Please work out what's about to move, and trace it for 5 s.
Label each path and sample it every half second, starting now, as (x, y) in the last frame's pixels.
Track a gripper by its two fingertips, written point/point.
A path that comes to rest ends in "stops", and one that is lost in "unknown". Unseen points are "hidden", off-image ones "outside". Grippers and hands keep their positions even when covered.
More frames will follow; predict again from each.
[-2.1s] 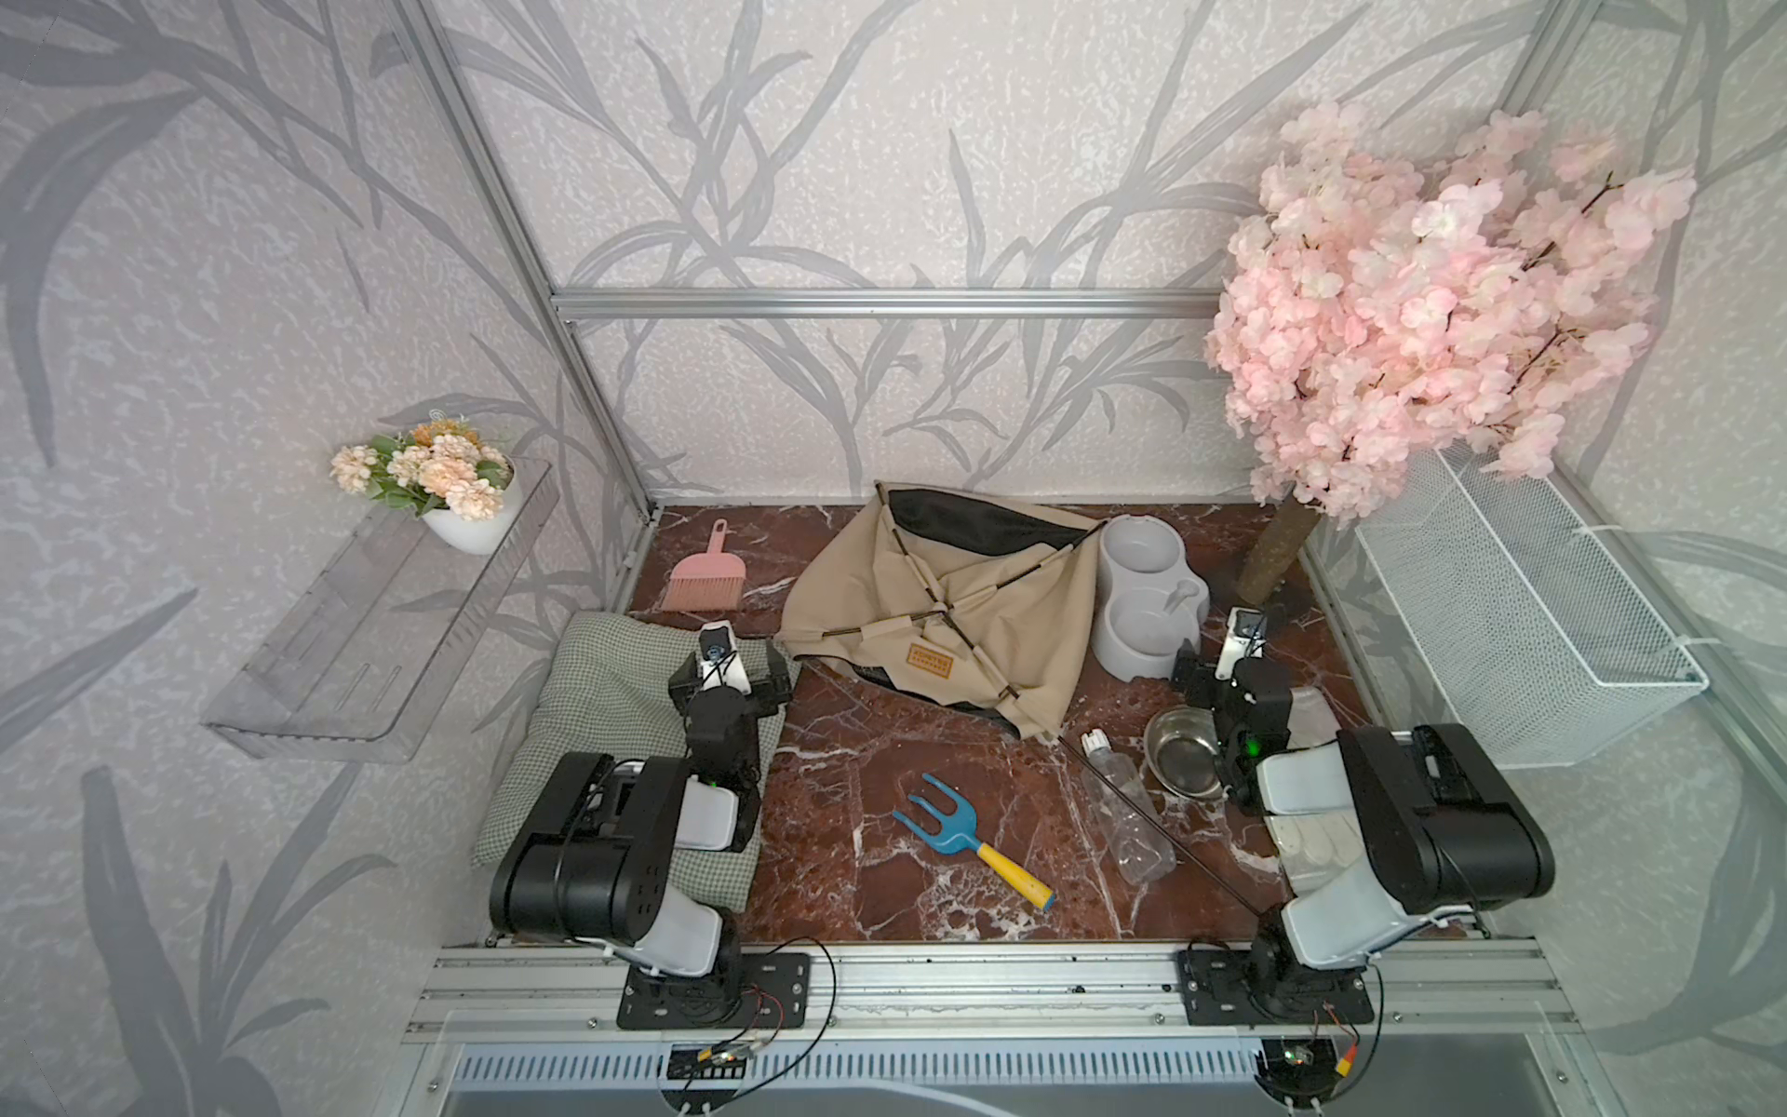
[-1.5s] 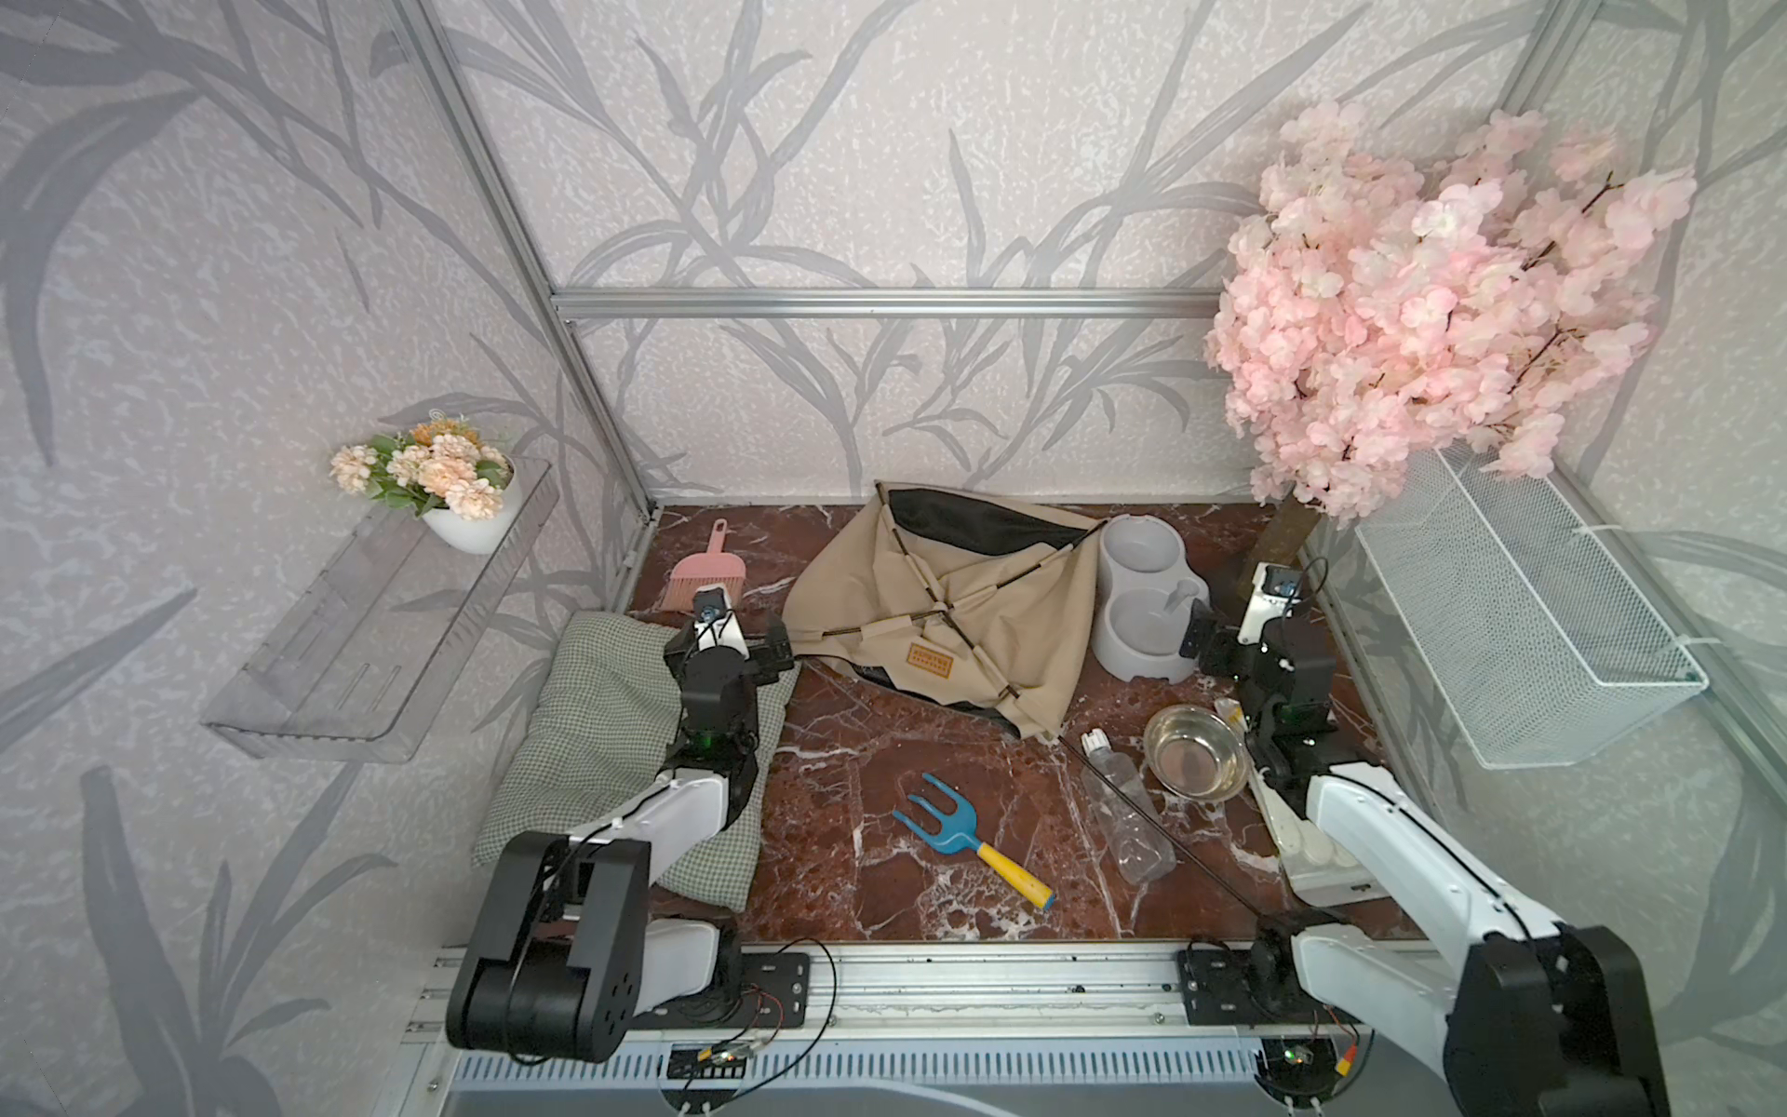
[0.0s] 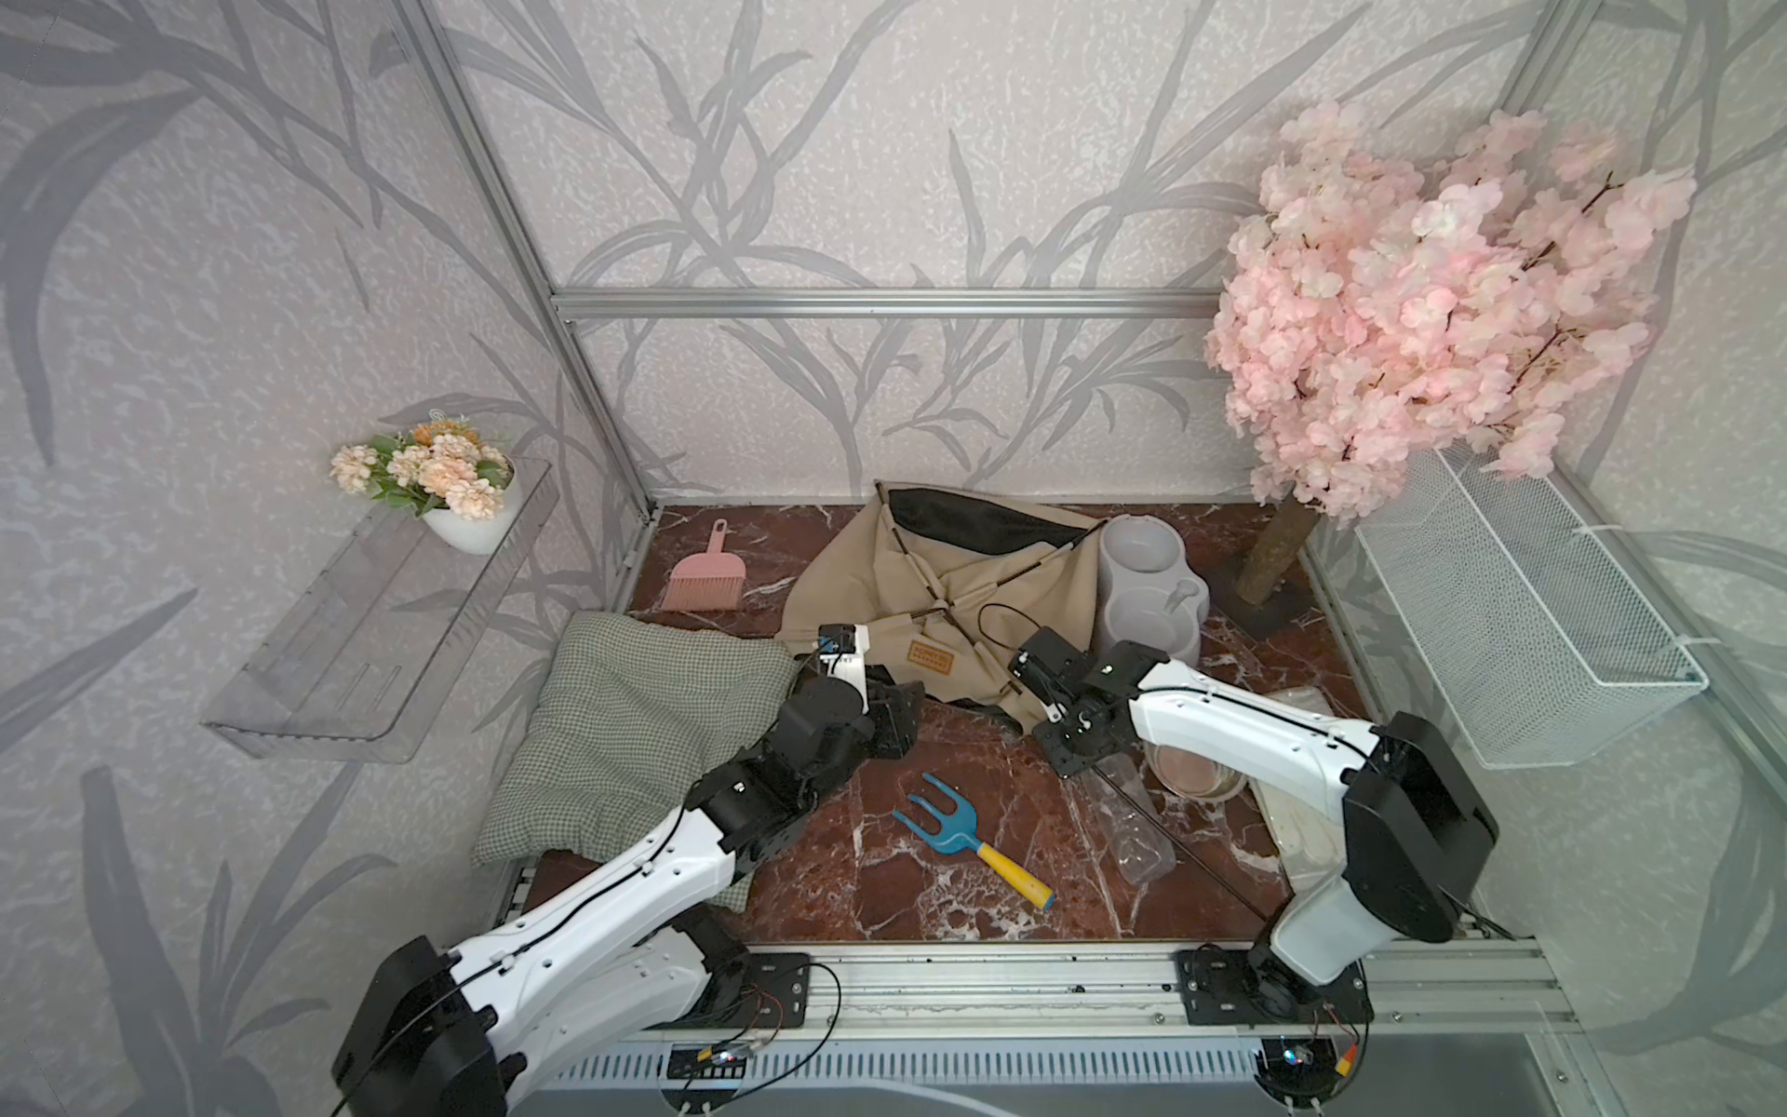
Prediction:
beige fabric pet tent with black poles: (947, 606) (944, 601) (942, 596) (938, 593) (934, 591) (935, 577) (938, 560) stops
robot's left gripper: (884, 689)/(921, 689) (964, 748)/(1006, 758) (1027, 768)/(1065, 777) (1064, 765)/(1089, 771) (1053, 772)/(1061, 773) (1039, 760)/(1042, 760) (1036, 700)/(1039, 699) (1041, 699)/(1044, 698) (1030, 694)/(1045, 690) (1028, 747)/(1051, 748) (1037, 727)/(1039, 727)
robot's right gripper: (1069, 751)/(1077, 746) (1057, 723)/(1062, 720) (1041, 723)/(1046, 722) (1023, 727)/(1028, 727) (1013, 722)/(1018, 723) (1005, 718)/(1027, 722) (1053, 876)/(1082, 873) (1044, 872)/(1054, 871) (1039, 866)/(1042, 866) (1036, 867)/(1039, 867) (1027, 853)/(1034, 851)

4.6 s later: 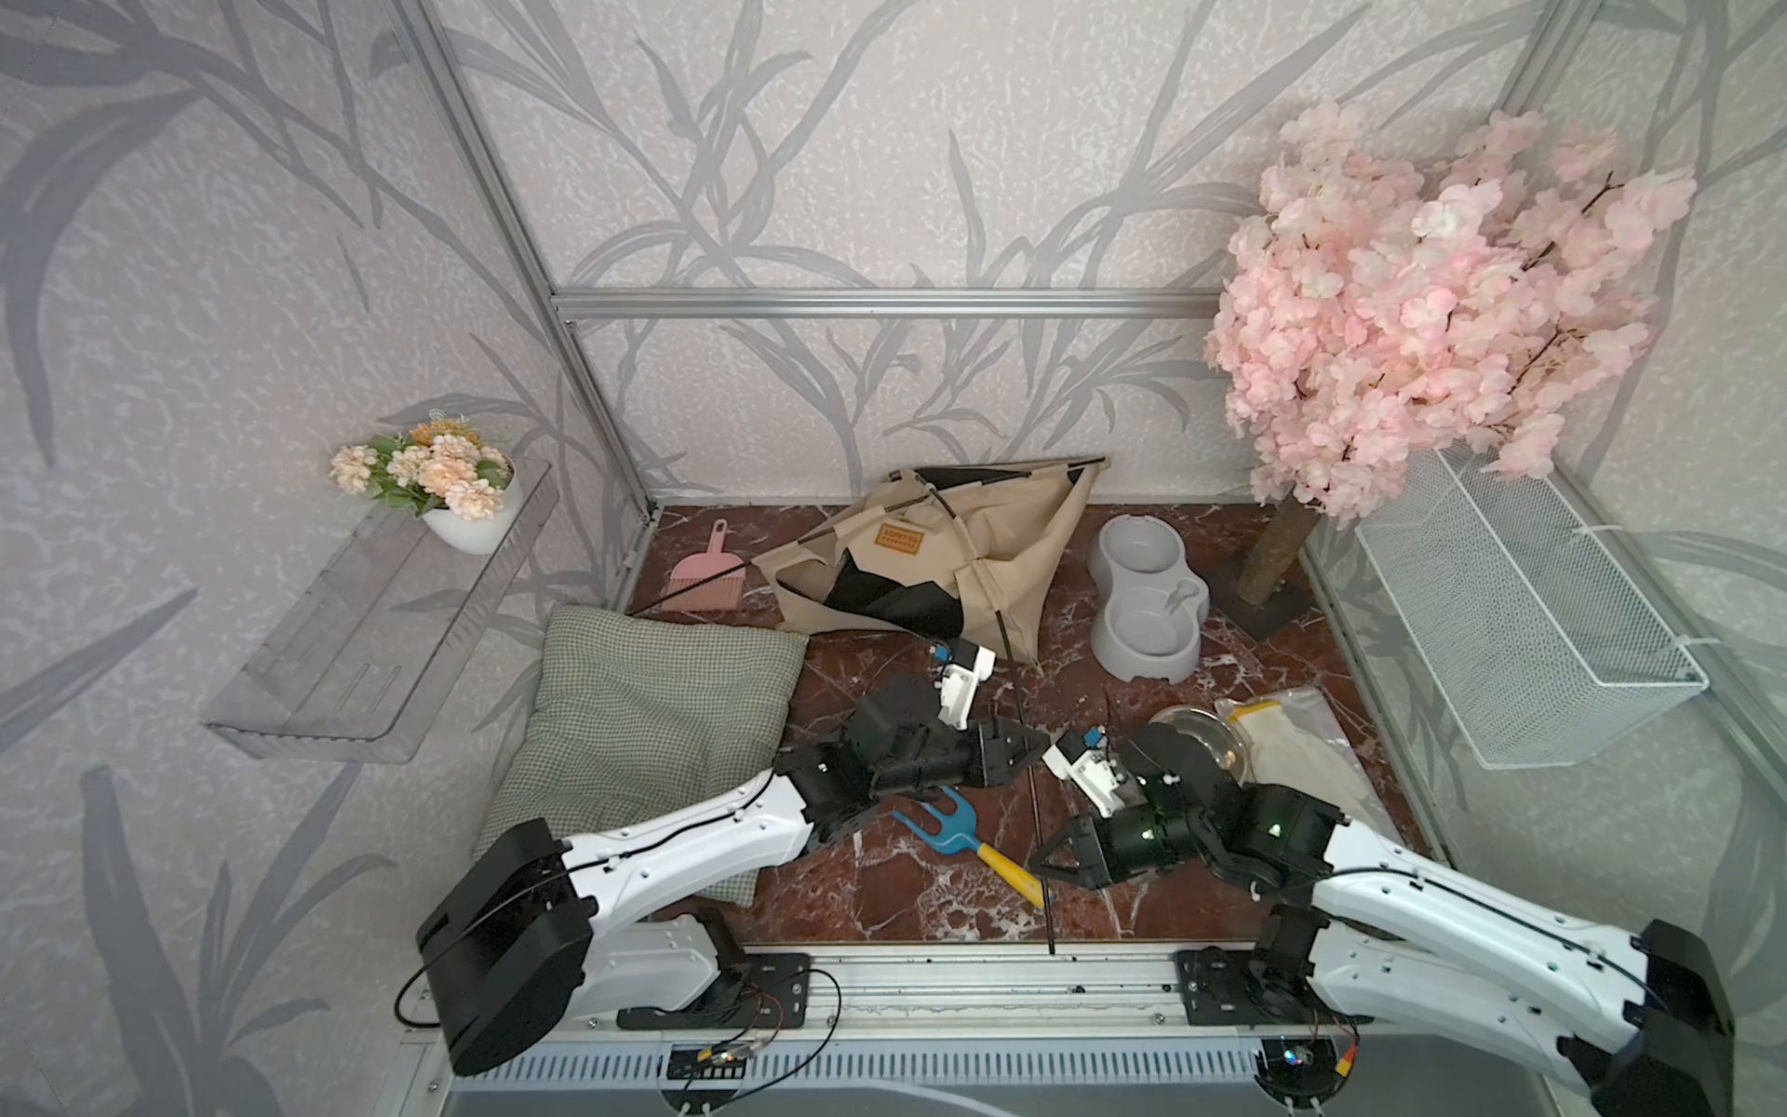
beige fabric pet tent with black poles: (938, 556) (938, 545) (938, 536) (938, 533) (938, 532) (936, 531) (932, 529) (923, 519) (918, 512) stops
robot's left gripper: (1031, 744)/(1048, 745) (1037, 721)/(1039, 721) (1047, 703)/(1049, 703) (1047, 699)/(1049, 699) (1047, 700)/(1049, 700) (1044, 696)/(1046, 696) (1017, 678)/(1043, 679) (945, 647)/(989, 660) (973, 619)/(1032, 641) (974, 585)/(1039, 603) (983, 572)/(1046, 588)
robot's right gripper: (1032, 864)/(1035, 863) (1028, 851)/(1035, 850) (1029, 857)/(1047, 852) (1038, 857)/(1050, 854) (1039, 847)/(1042, 846) (1038, 843)/(1041, 842) (1038, 841)/(1040, 841) (1023, 799)/(1025, 800) (1002, 771)/(1003, 773) stops

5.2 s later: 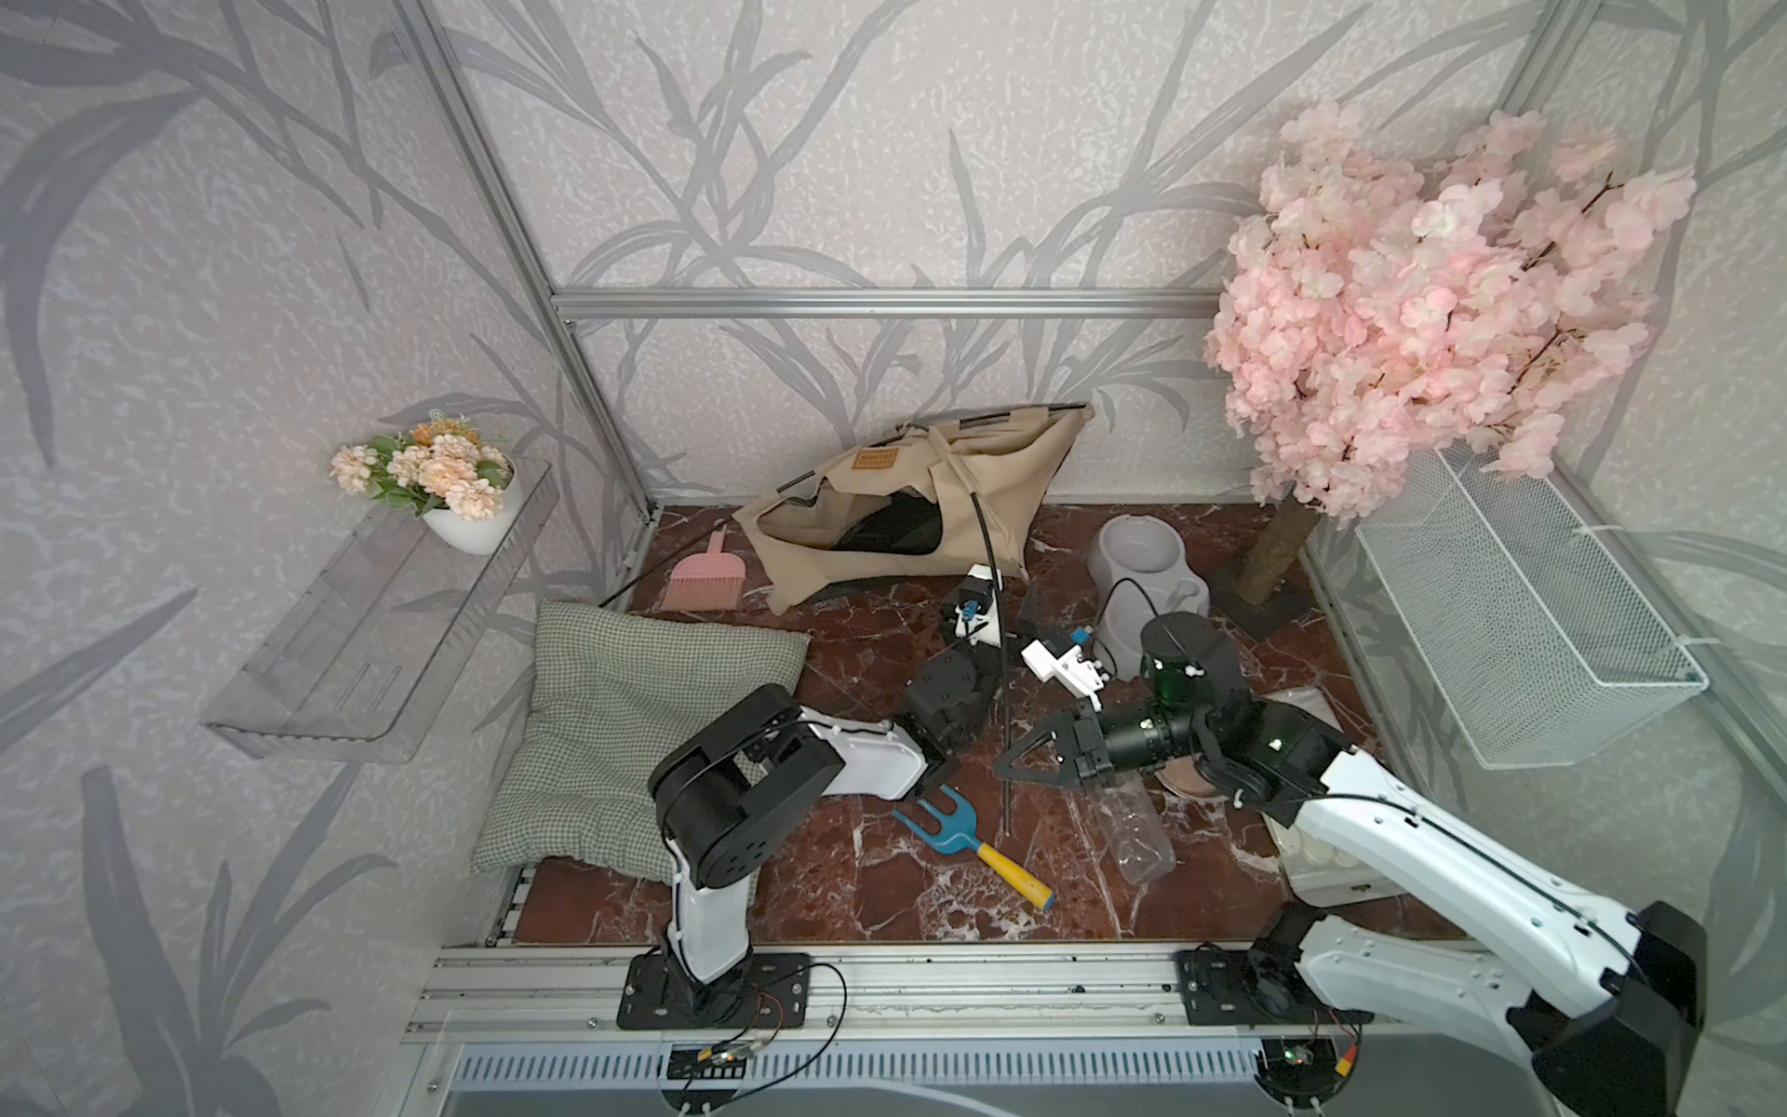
beige fabric pet tent with black poles: (913, 505) (913, 505) (913, 505) (916, 514) (938, 545) (969, 542) (974, 545) (984, 547) stops
robot's left gripper: (985, 567)/(1034, 579) (992, 566)/(1034, 578) (1005, 568)/(1029, 575) (1013, 603)/(1015, 603) (1032, 689)/(1033, 690) (1013, 734)/(1015, 735) (1021, 748)/(1023, 749) stops
robot's right gripper: (996, 767)/(997, 768) (996, 767)/(997, 769) (996, 768)/(997, 769) (1003, 762)/(1003, 763) (1026, 776)/(1027, 776) (1032, 740)/(1033, 741) (1030, 714)/(1032, 715) (1028, 704)/(1031, 705) stops

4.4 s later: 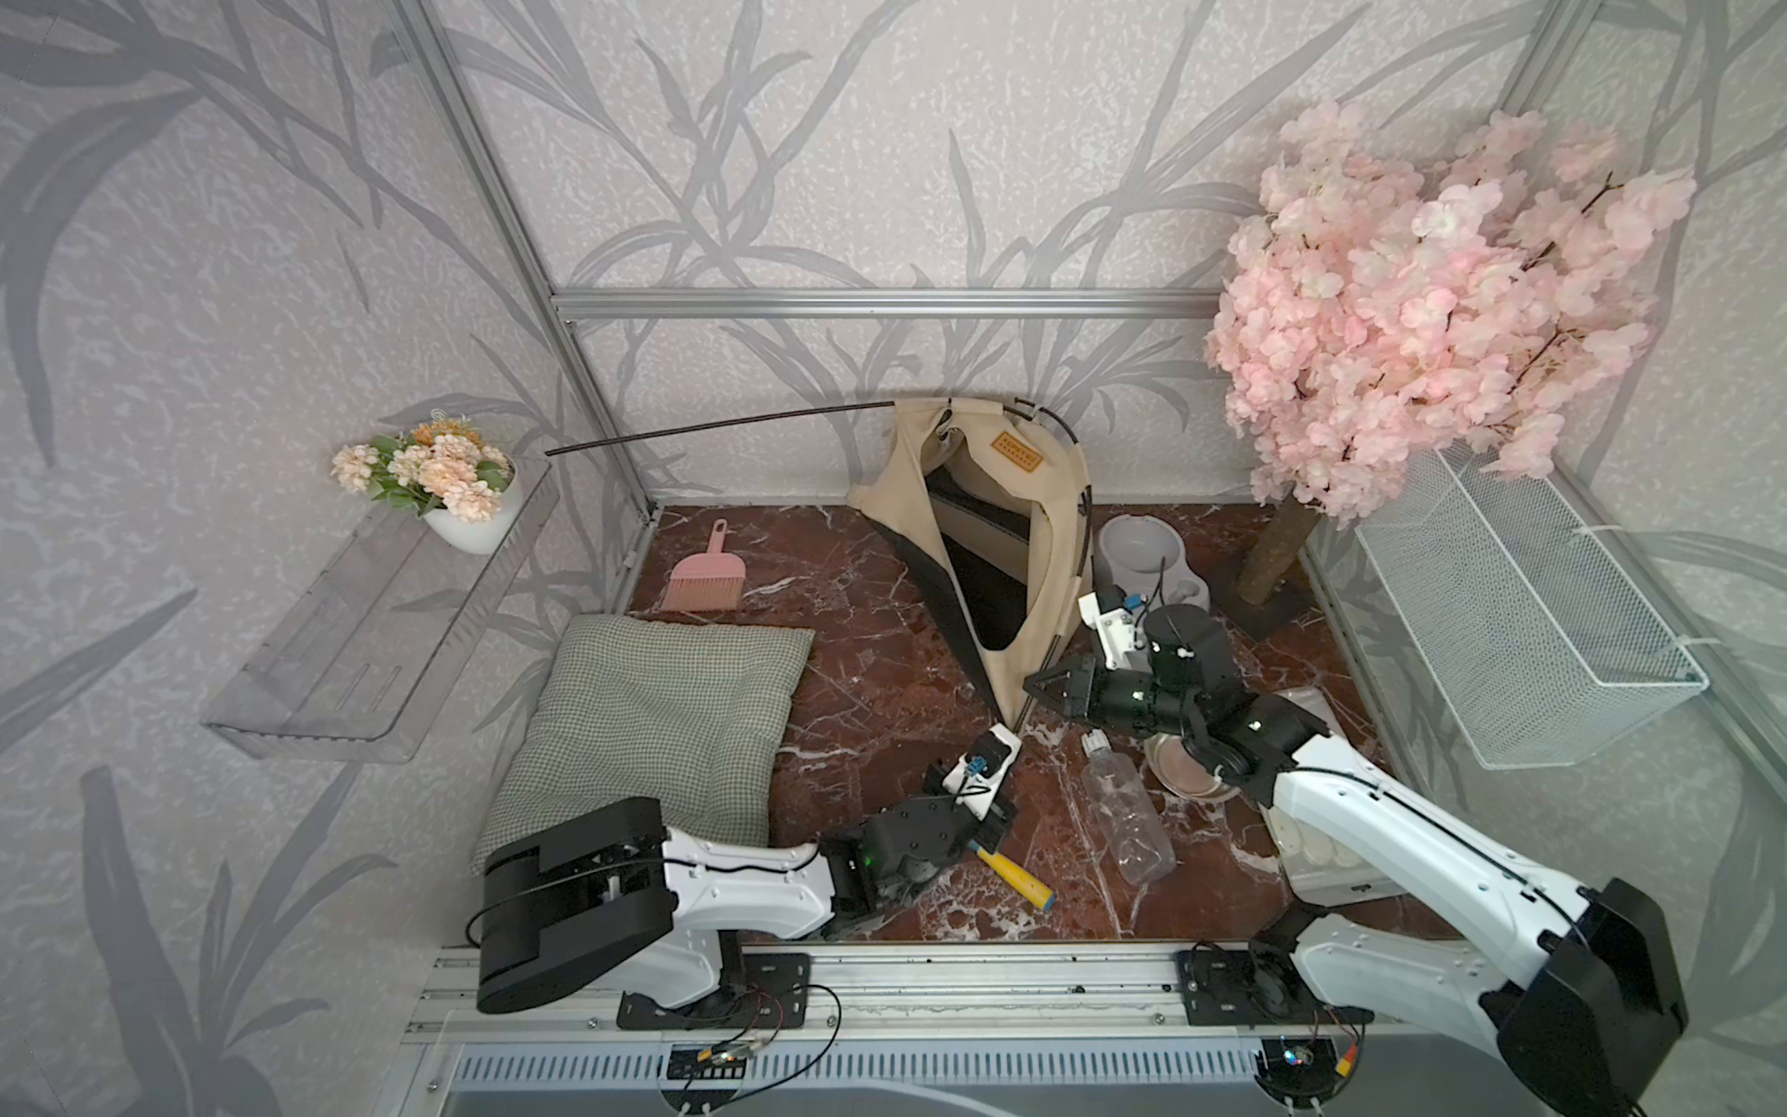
robot's left gripper: (1020, 756)/(1022, 757) (1020, 758)/(1021, 759) (1022, 756)/(1023, 757) (1011, 747)/(1025, 760) (993, 741)/(1010, 758) (997, 722)/(1013, 737) (992, 716)/(1003, 727) (990, 706)/(1007, 723) (1004, 718)/(1006, 720) (1008, 731)/(1010, 733) (1022, 747)/(1024, 749)
robot's right gripper: (1028, 680)/(1031, 681) (1030, 687)/(1033, 688) (1023, 699)/(1027, 699) (1023, 695)/(1027, 696) (1022, 681)/(1025, 683) (1022, 680)/(1025, 681) (1020, 679)/(1024, 680) (1018, 675)/(1021, 676) (1019, 673)/(1022, 675) (1015, 693)/(1018, 693) (1054, 682)/(1082, 692)

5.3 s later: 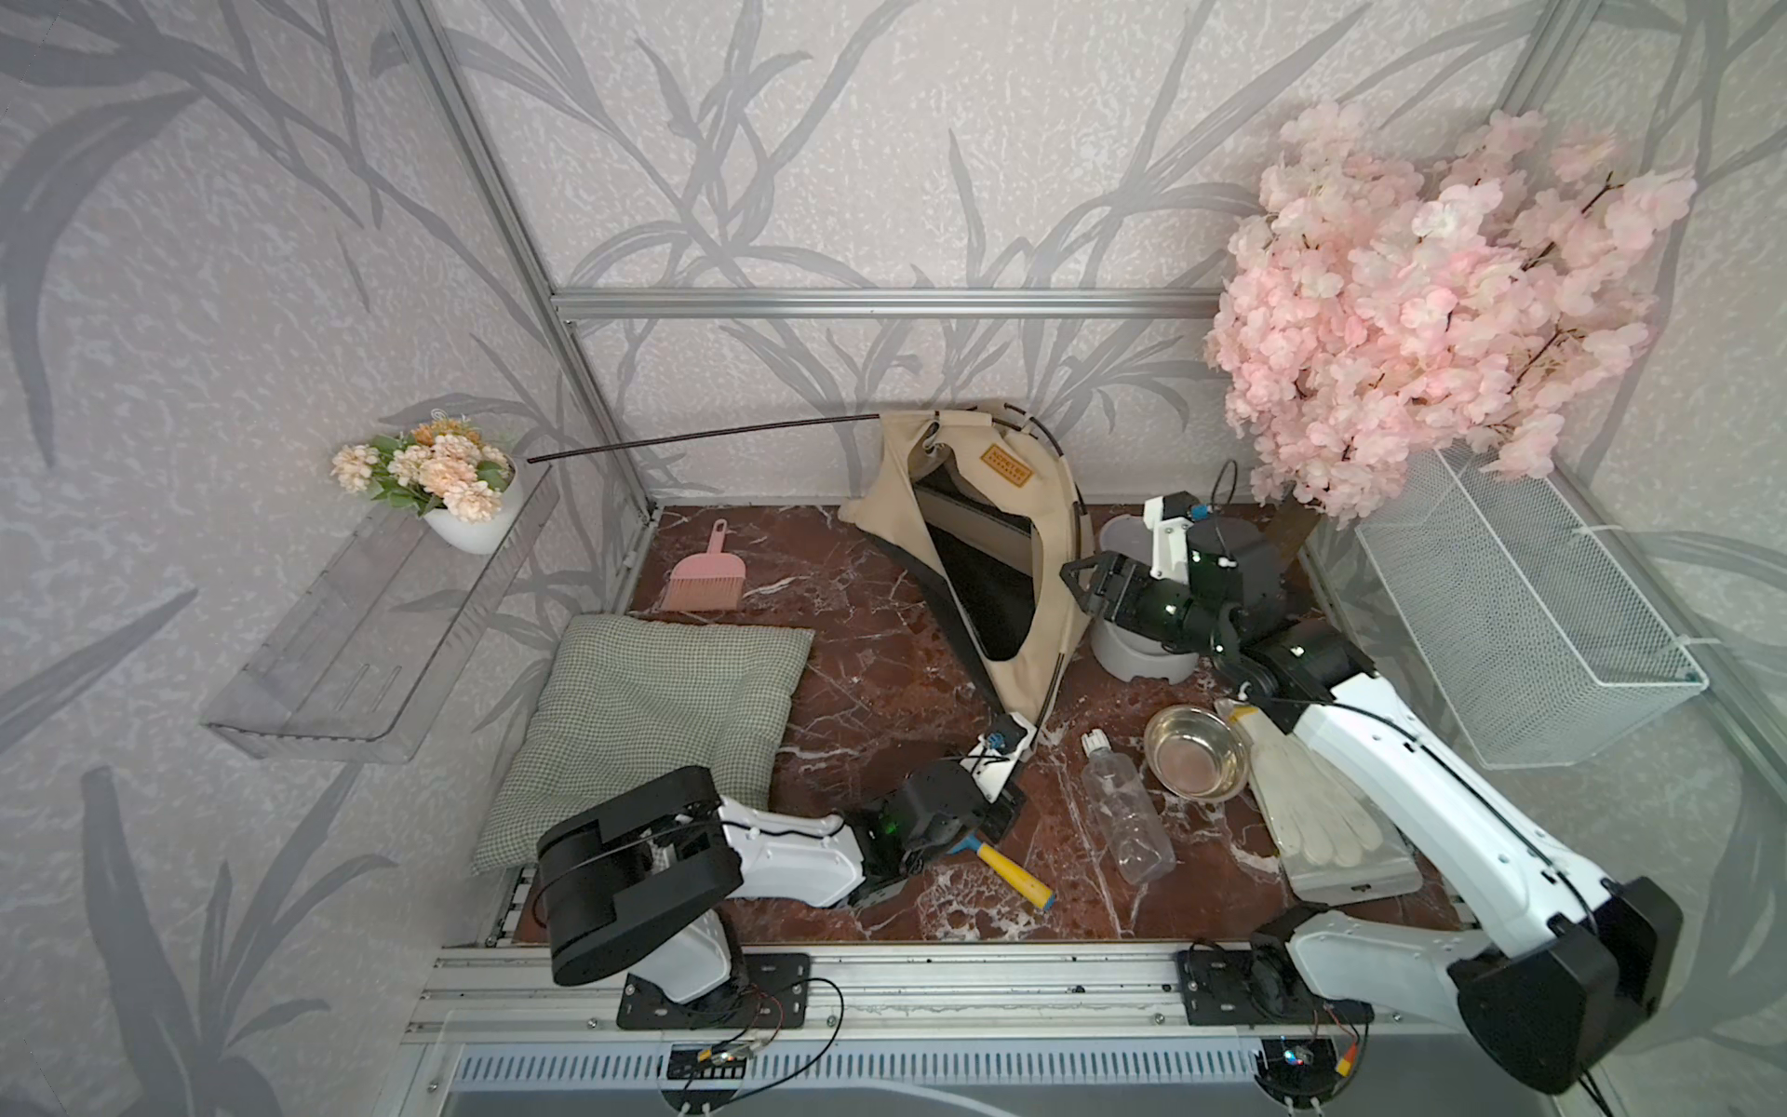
beige fabric pet tent with black poles: (986, 550) (989, 550) (1040, 535) (1101, 558) (1142, 593) (1142, 595) (1137, 593) (1106, 571) (1108, 597) (1075, 579) (1044, 545)
robot's left gripper: (1028, 757)/(1030, 758) (1041, 758)/(1043, 760) (1046, 729)/(1071, 754) (1001, 684)/(1043, 721) (857, 550)/(909, 575) (851, 516)/(888, 548) (874, 538)/(877, 542) (848, 575)/(852, 579) (850, 634)/(853, 637) (851, 656)/(855, 658) (862, 655)/(865, 658)
robot's right gripper: (1061, 572)/(1101, 589) (1048, 591)/(1053, 591) (1082, 560)/(1086, 559) (1161, 613)/(1165, 612) (1169, 661)/(1175, 660) (1168, 661)/(1172, 661) (1167, 658)/(1171, 657) (1159, 634)/(1174, 631) (1158, 630)/(1202, 627) (1048, 634)/(1093, 609) (981, 601)/(1015, 575)

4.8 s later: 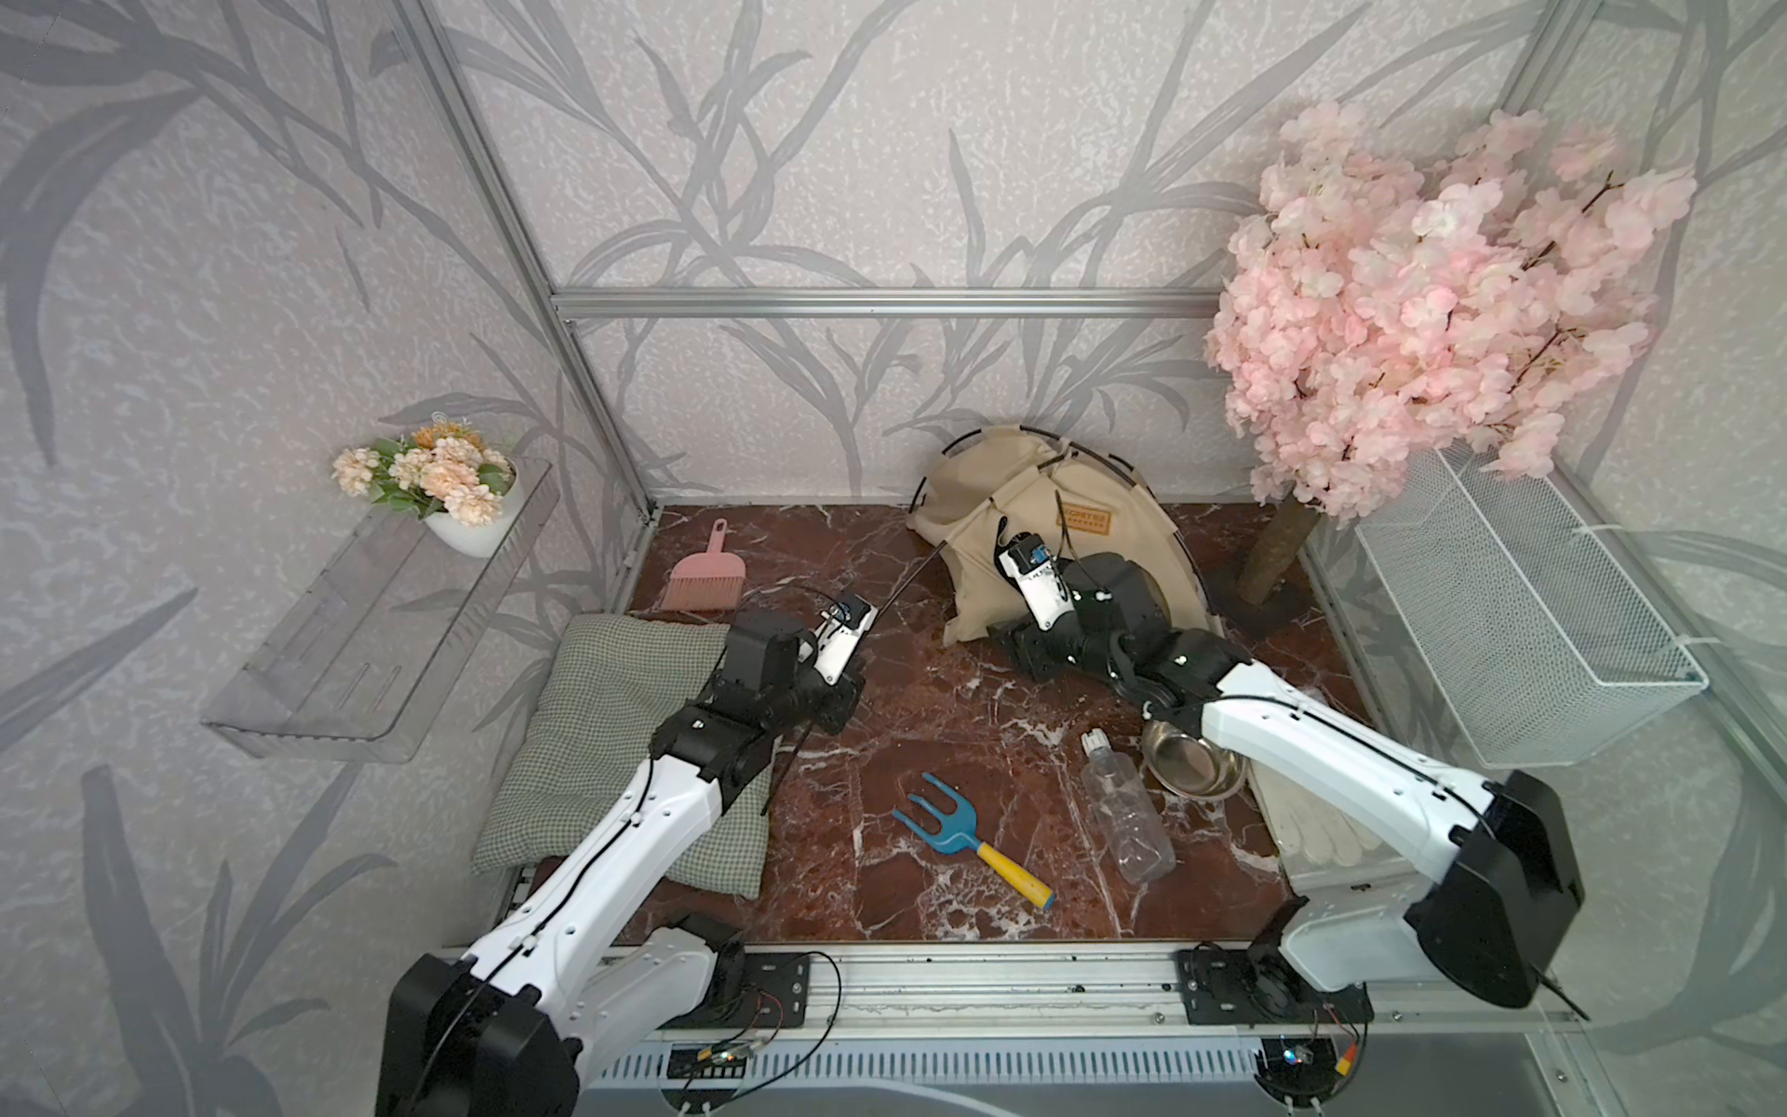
beige fabric pet tent with black poles: (1058, 556) (1028, 533) (1033, 545) (1033, 557) (1034, 566) (1039, 558) stops
robot's left gripper: (859, 660)/(862, 662) (866, 660)/(869, 663) (872, 659)/(875, 661) (915, 639)/(918, 641) (919, 658)/(922, 660) (930, 654)/(932, 656) (895, 634)/(921, 652) (879, 687)/(898, 700) (887, 693)/(890, 694) (888, 688)/(891, 690) (901, 666)/(904, 668)
robot's right gripper: (990, 630)/(1028, 604) (979, 571)/(1008, 549) (950, 572)/(953, 568) (922, 661)/(922, 659) (935, 630)/(958, 618) (911, 608)/(928, 613) (930, 573)/(934, 574) (939, 569)/(943, 571) (952, 592)/(981, 590) (962, 628)/(984, 603) (934, 651)/(935, 650)

